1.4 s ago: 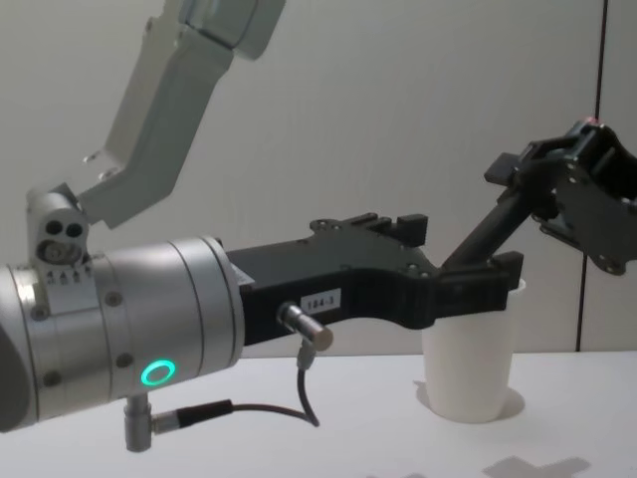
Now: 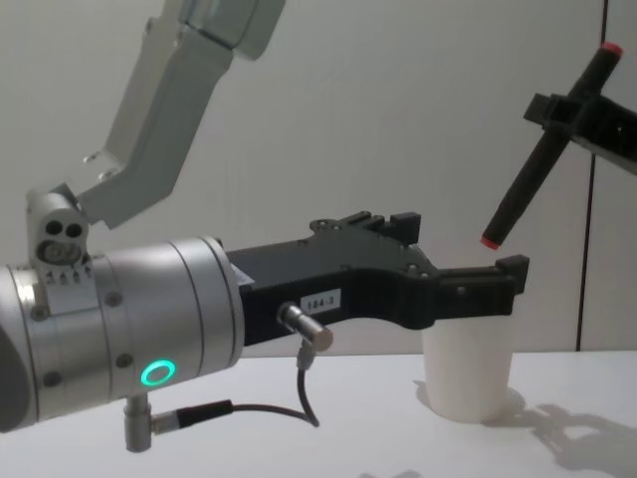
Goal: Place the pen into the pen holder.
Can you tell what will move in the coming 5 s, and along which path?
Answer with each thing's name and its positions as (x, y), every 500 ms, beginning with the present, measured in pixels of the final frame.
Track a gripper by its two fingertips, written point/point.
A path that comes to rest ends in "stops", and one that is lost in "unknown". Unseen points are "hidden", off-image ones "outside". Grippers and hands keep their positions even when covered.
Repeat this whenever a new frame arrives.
black marker with red ends: (550, 146) (527, 166) (502, 199) (486, 284) (481, 331) stops
left gripper: (409, 228)/(517, 274) (409, 228)/(517, 274) (409, 228)/(517, 274) (409, 228)/(517, 274) (409, 228)/(517, 274) (409, 228)/(517, 274) (409, 228)/(517, 274) (376, 226)/(478, 269) (321, 222)/(417, 261) (249, 216)/(343, 250) (229, 214)/(323, 247)
right gripper: (535, 109)/(555, 109) (507, 133)/(529, 133) (480, 168)/(503, 167) (458, 196)/(491, 192) (437, 210)/(497, 200) (430, 199)/(507, 188) (442, 163)/(523, 157) (464, 175)/(548, 168) (498, 211)/(586, 201) (542, 253)/(629, 240) (551, 262)/(635, 248)

